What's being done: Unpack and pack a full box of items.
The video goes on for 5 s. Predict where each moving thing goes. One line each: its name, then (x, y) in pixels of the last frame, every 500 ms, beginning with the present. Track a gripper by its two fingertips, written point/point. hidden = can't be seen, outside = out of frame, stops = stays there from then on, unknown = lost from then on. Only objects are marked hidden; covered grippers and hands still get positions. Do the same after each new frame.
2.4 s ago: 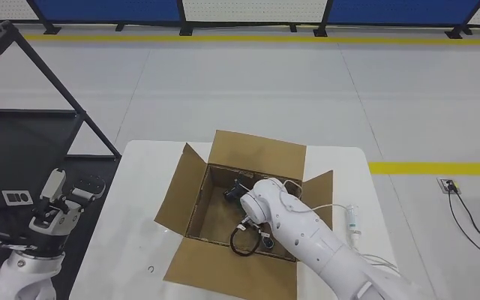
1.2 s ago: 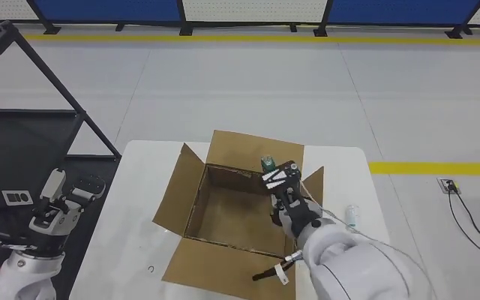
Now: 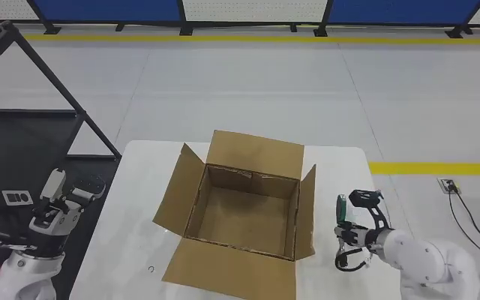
cardboard box: (242, 214) (242, 214) (242, 214) (242, 214) (242, 214) (242, 214) (242, 214) (232, 213) stops
green-handled ratchet wrench: (341, 229) (335, 233) (330, 234) stops
robot's left gripper: (96, 177)/(56, 172) (96, 177)/(56, 172) (96, 177)/(56, 172) (96, 177)/(56, 172) (96, 177)/(56, 172) (105, 176)/(69, 171) (100, 177)/(62, 172) (91, 182)/(50, 179) (91, 186)/(49, 184) (104, 184)/(62, 182) (104, 184)/(63, 183)
robot's right gripper: (337, 230)/(340, 230) (331, 233)/(334, 234) (323, 233)/(336, 234) (326, 214)/(345, 216) (319, 207)/(358, 207) (316, 194)/(346, 205) (299, 206)/(310, 211) (286, 203)/(286, 203) (302, 199)/(314, 202) (319, 229)/(358, 230) (315, 234)/(356, 231)

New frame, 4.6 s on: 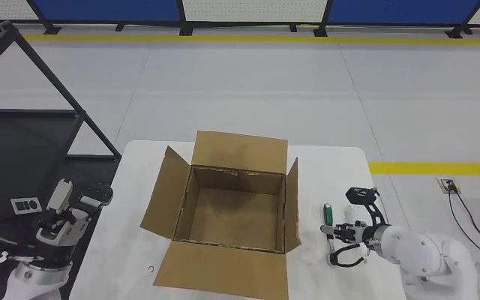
green-handled ratchet wrench: (330, 234) (330, 234) (330, 234) (330, 234) (332, 232) (340, 207) (308, 185) (232, 196) (217, 194) (220, 203) (223, 211)
robot's right gripper: (319, 229)/(358, 230) (313, 236)/(355, 231) (316, 234)/(342, 231) (321, 235)/(340, 234) (327, 236)/(332, 236) (339, 206)/(341, 205) (302, 189)/(304, 188) (232, 200)/(235, 197) (217, 199)/(220, 197) (217, 204)/(219, 202) (223, 203)/(225, 201)

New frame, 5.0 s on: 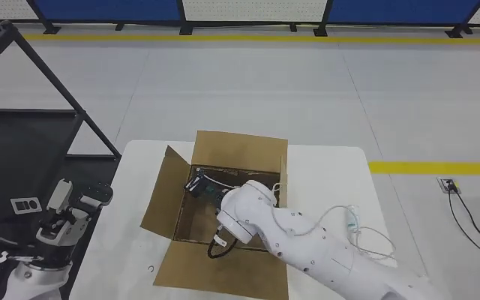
green-handled ratchet wrench: (223, 211) hidden hidden hidden (240, 221) stops
small white bottle: (353, 226) (353, 226) (353, 226) (353, 226) (353, 226) hidden hidden (353, 226) (353, 226) (351, 214) (303, 192)
robot's right gripper: (223, 203)/(225, 201) (240, 216)/(242, 214) (233, 225)/(245, 211) (218, 206)/(234, 190) (235, 208)/(259, 190) (290, 200)/(327, 195) (335, 203)/(380, 215) (340, 210)/(381, 222) (340, 220)/(368, 225) (347, 217)/(355, 219) (310, 184)/(322, 181)

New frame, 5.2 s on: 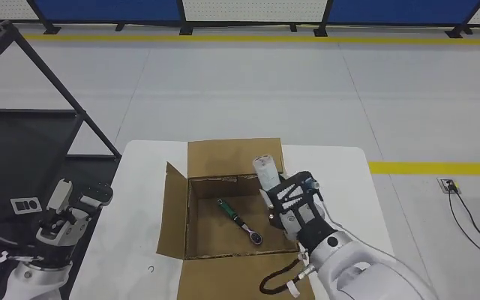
cardboard box: (236, 218) (236, 218) (238, 219) (240, 220) (240, 220) (240, 220) (240, 220) (230, 219) (215, 217) stops
green-handled ratchet wrench: (240, 221) hidden hidden (241, 223) (241, 223) (241, 223) (241, 223) (234, 222) (223, 220) stops
small white bottle: (273, 185) (228, 206) (239, 209) hidden hidden hidden (257, 215) (245, 220) (234, 220) stops
robot's left gripper: (104, 184)/(63, 183) (104, 184)/(63, 183) (104, 184)/(63, 183) (104, 184)/(63, 183) (104, 184)/(63, 183) (104, 184)/(63, 183) (104, 184)/(63, 183) (104, 184)/(63, 183) (98, 184)/(56, 182) (97, 203)/(78, 197) (134, 205)/(134, 204)
robot's right gripper: (263, 189)/(275, 182) (214, 214)/(221, 205) (240, 214)/(247, 208) (232, 216)/(248, 201) (237, 196)/(264, 181) (319, 194)/(319, 194) (316, 233)/(317, 233) (285, 240)/(286, 240) (276, 224)/(276, 224) (284, 217)/(284, 217) (266, 211)/(267, 211)

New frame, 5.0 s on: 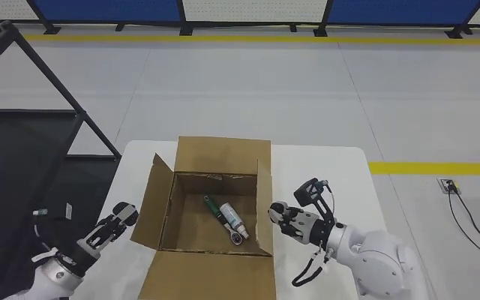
robot's left gripper: (134, 205)/(134, 204) (178, 211)/(178, 211) (195, 217)/(195, 217) (191, 209)/(192, 209) (145, 190)/(141, 188) (134, 201)/(115, 195) (129, 246)/(106, 242) (141, 295)/(137, 293) (149, 272)/(132, 270) (155, 224)/(142, 217) (171, 209)/(171, 198)
robot's right gripper: (266, 211)/(267, 211) (242, 216)/(242, 216) (238, 222)/(238, 222) (237, 219)/(237, 219) (255, 201)/(267, 192) (253, 203)/(279, 185) (261, 157)/(279, 154) (258, 155)/(270, 152) (259, 165)/(264, 152) (256, 177)/(260, 166) (253, 179)/(255, 188)

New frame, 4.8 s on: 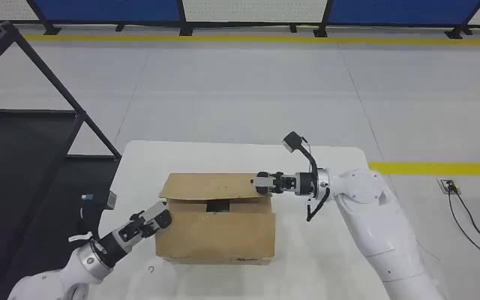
robot's left gripper: (166, 212)/(162, 203) (174, 205)/(176, 194) (172, 199)/(175, 186) (152, 186)/(145, 171) (124, 216)/(107, 194) (122, 229)/(128, 209) (104, 241)/(145, 237) (94, 228)/(145, 232) (123, 218)/(164, 238) (134, 213)/(171, 234) (137, 210)/(173, 231)
robot's right gripper: (253, 182)/(256, 182) (251, 180)/(256, 186) (251, 169)/(251, 198) (245, 189)/(252, 210) (250, 186)/(252, 204) (249, 188)/(251, 205) (244, 197)/(250, 209) (244, 197)/(249, 210) (243, 197)/(248, 210) (239, 197)/(246, 210) (238, 199)/(245, 212)

